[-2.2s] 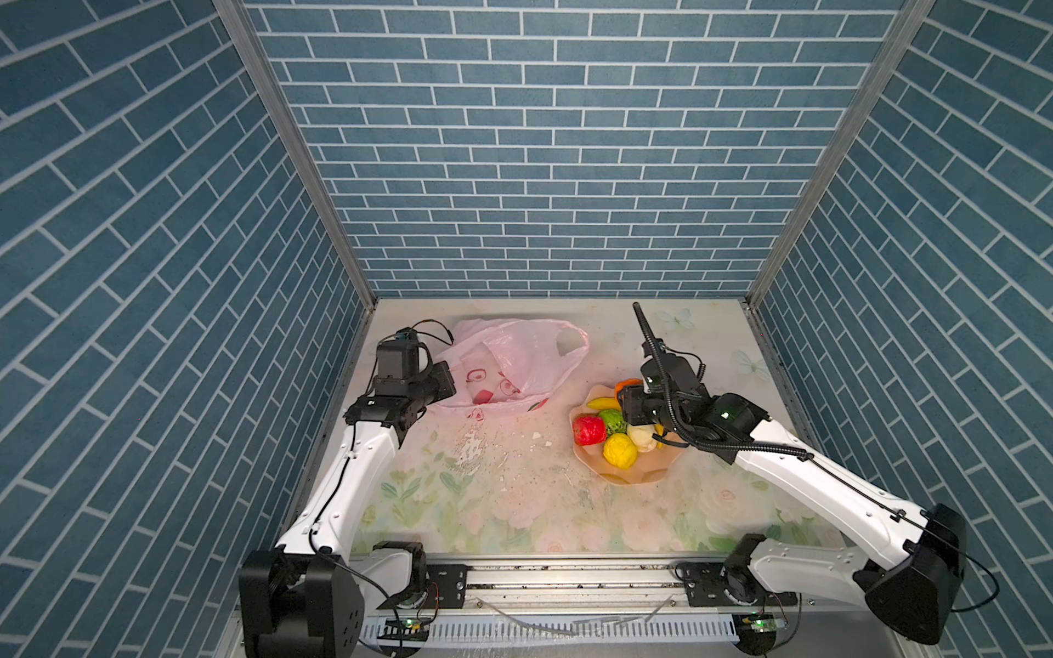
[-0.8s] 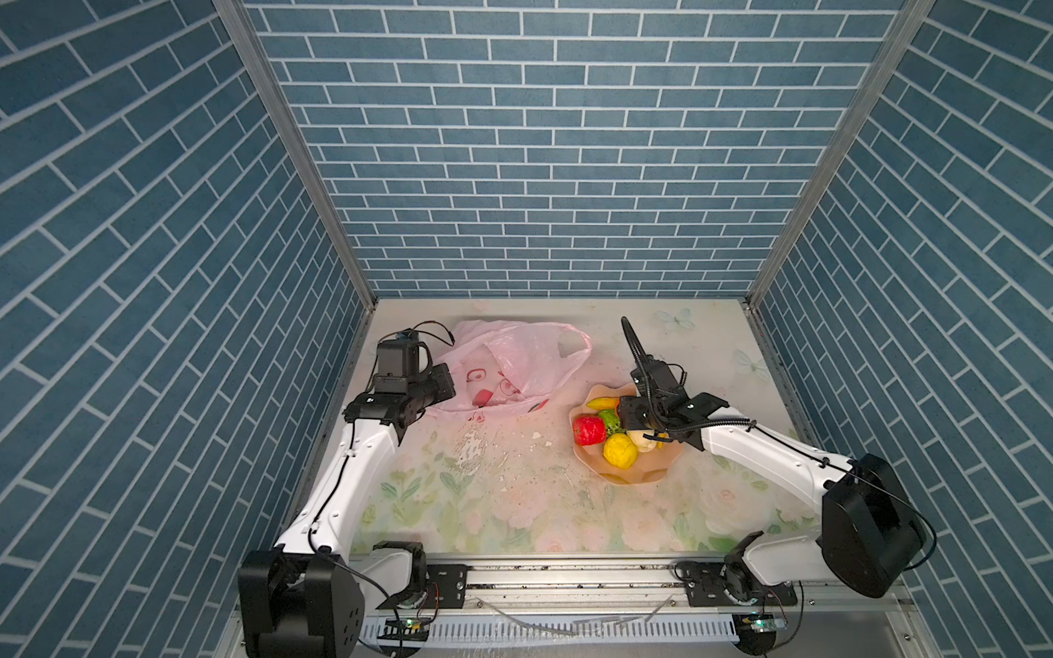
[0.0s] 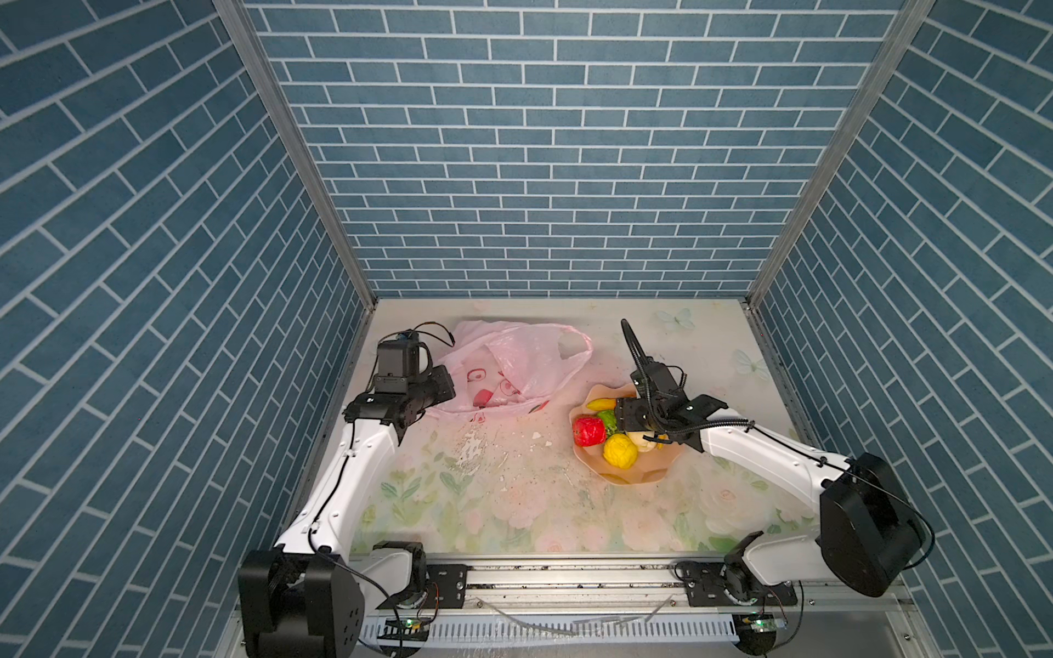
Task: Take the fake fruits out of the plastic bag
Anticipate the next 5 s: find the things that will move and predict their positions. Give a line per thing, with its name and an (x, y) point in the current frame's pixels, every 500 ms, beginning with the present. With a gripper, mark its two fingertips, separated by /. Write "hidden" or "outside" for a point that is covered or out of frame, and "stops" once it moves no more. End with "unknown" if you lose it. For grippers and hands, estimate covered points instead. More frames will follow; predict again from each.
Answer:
pink plastic bag: (508, 367) (512, 372) (512, 373) (510, 361) (504, 342) (505, 347) (513, 371) (510, 403) (513, 412) (510, 411) (500, 411)
left gripper: (451, 385)/(452, 392) (454, 392)/(456, 398) (464, 393)/(466, 403) (467, 380)/(467, 388) (460, 355)/(461, 362) (465, 346)/(465, 353) (465, 368)/(465, 375) (457, 412)/(457, 418) (455, 416)/(455, 422) (452, 415)/(452, 421) (449, 429)/(449, 436)
right gripper: (619, 418)/(622, 400) (625, 419)/(627, 398) (629, 418)/(629, 396) (625, 411)/(625, 389) (616, 398)/(616, 377) (600, 386)/(596, 365) (568, 389)/(559, 369) (517, 417)/(505, 400) (505, 439)/(492, 424) (500, 444)/(489, 431) (484, 439)/(472, 423)

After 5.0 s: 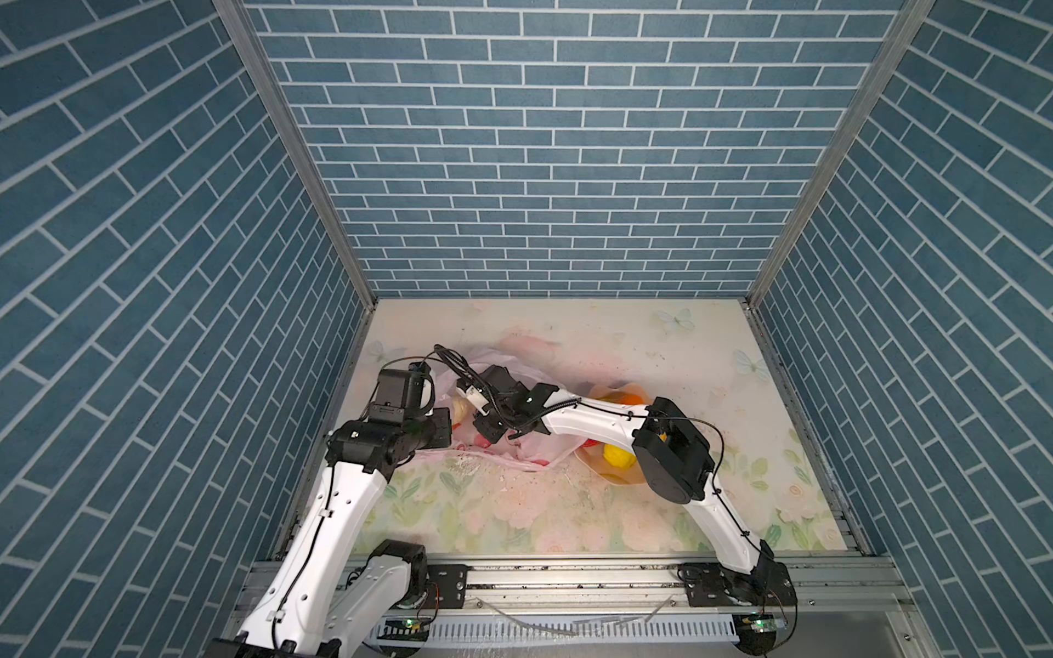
pink plastic bag: (500, 411) (497, 415) (500, 415) (502, 416) (498, 409) (494, 402) (487, 398) (480, 395) stops
left gripper: (449, 429)/(449, 436) (449, 446)/(452, 451) (456, 455)/(459, 460) (459, 451)/(462, 456) (461, 451)/(465, 456) (463, 452)/(468, 456) (465, 452)/(470, 456) (465, 453)/(470, 456) (463, 453)/(468, 457) (460, 455)/(464, 459) (454, 462)/(459, 466)
right gripper: (484, 439)/(472, 423) (478, 433)/(467, 417) (472, 426)/(465, 410) (466, 429)/(459, 413) (463, 426)/(458, 409) (460, 422)/(456, 406) (459, 422)/(455, 406) (459, 423)/(454, 408) stops

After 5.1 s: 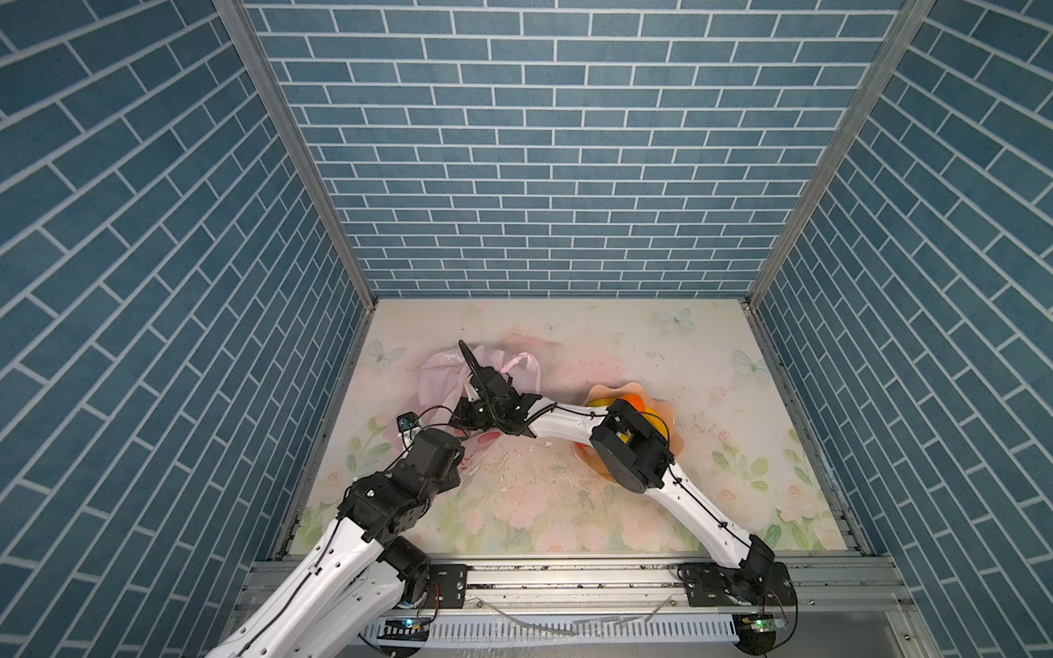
pink plastic bag: (477, 400) (469, 403) (465, 399) (460, 395) (456, 392) (448, 389) (456, 390) (466, 392) (492, 393) (501, 401) (507, 406)
right gripper: (454, 429)/(451, 415) (449, 421)/(451, 401) (448, 422)/(449, 404) (447, 423)/(446, 406) (446, 424)/(444, 408) (452, 430)/(446, 415) (452, 430)/(447, 415) (451, 429)/(449, 415) (486, 419)/(483, 401) (489, 420)/(484, 401) (482, 423)/(476, 404)

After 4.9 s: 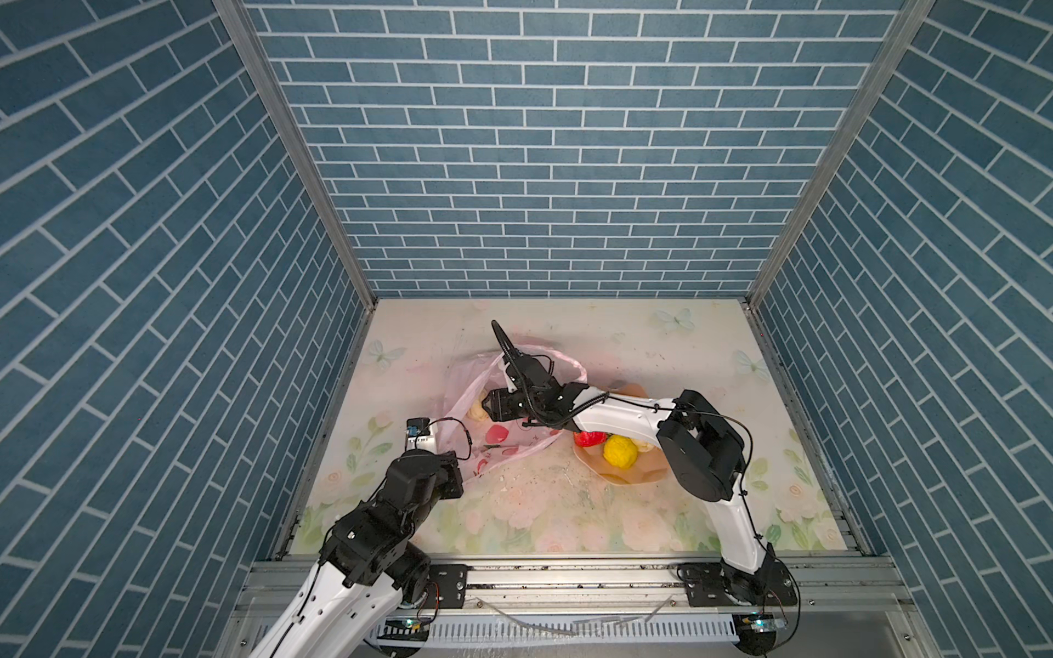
pink plastic bag: (507, 408) (504, 400) (498, 397) (490, 395) (493, 393) (508, 372) (512, 356) (515, 343) stops
beige lumpy fake fruit: (480, 411) hidden hidden hidden hidden hidden hidden hidden hidden hidden (643, 454)
left gripper: (456, 475)/(461, 479) (463, 470)/(468, 473) (464, 473)/(468, 476) (462, 475)/(467, 478) (462, 466)/(467, 469) (470, 429)/(475, 432) (471, 403)/(476, 407) (470, 382)/(475, 387) (469, 370)/(474, 375) stops
right gripper: (489, 421)/(482, 401) (467, 423)/(462, 406) (462, 418)/(460, 403) (460, 418)/(459, 403) (461, 415)/(458, 400) (472, 406)/(466, 390) (523, 415)/(517, 398) (582, 428)/(577, 410) (617, 440)/(614, 423) (619, 451)/(615, 434) (619, 454)/(615, 436)

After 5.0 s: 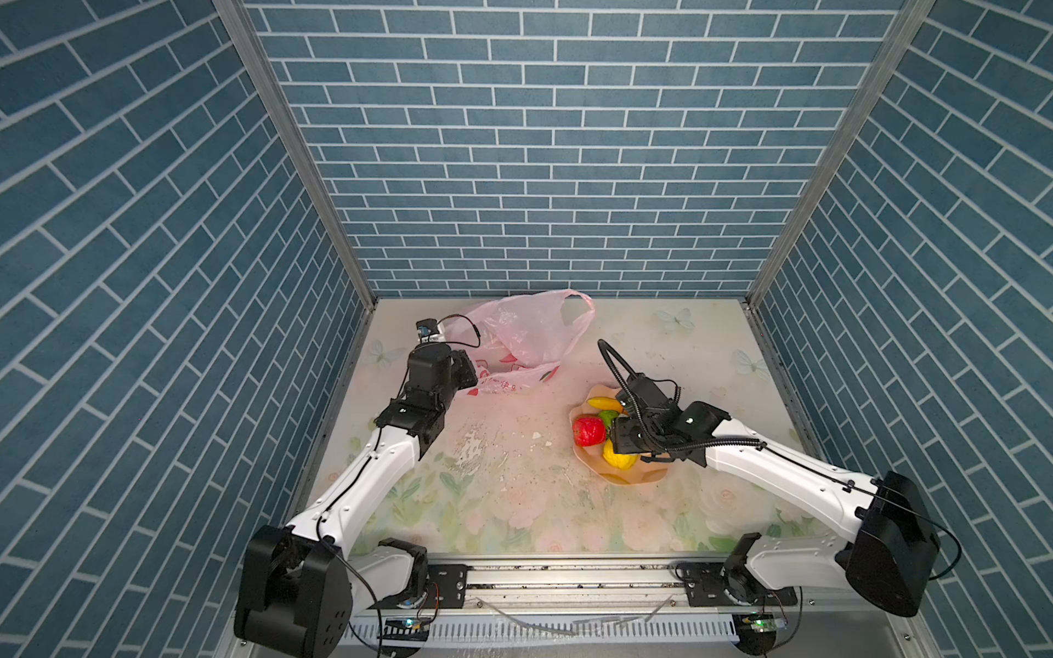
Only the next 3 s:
pink plastic bag: (518, 341) (517, 345) (506, 351) (505, 356) (516, 361) (529, 362) (536, 362)
left gripper: (469, 370)/(474, 375) (470, 363)/(475, 370) (453, 337)/(461, 363) (411, 386)/(424, 409) (415, 396)/(428, 415) (431, 395)/(441, 414) (441, 395)/(449, 415)
right gripper: (619, 454)/(615, 436) (617, 455)/(614, 435) (653, 415)/(653, 390) (697, 402)/(705, 378) (703, 411)/(712, 388) (698, 413)/(704, 392) (694, 413)/(699, 393)

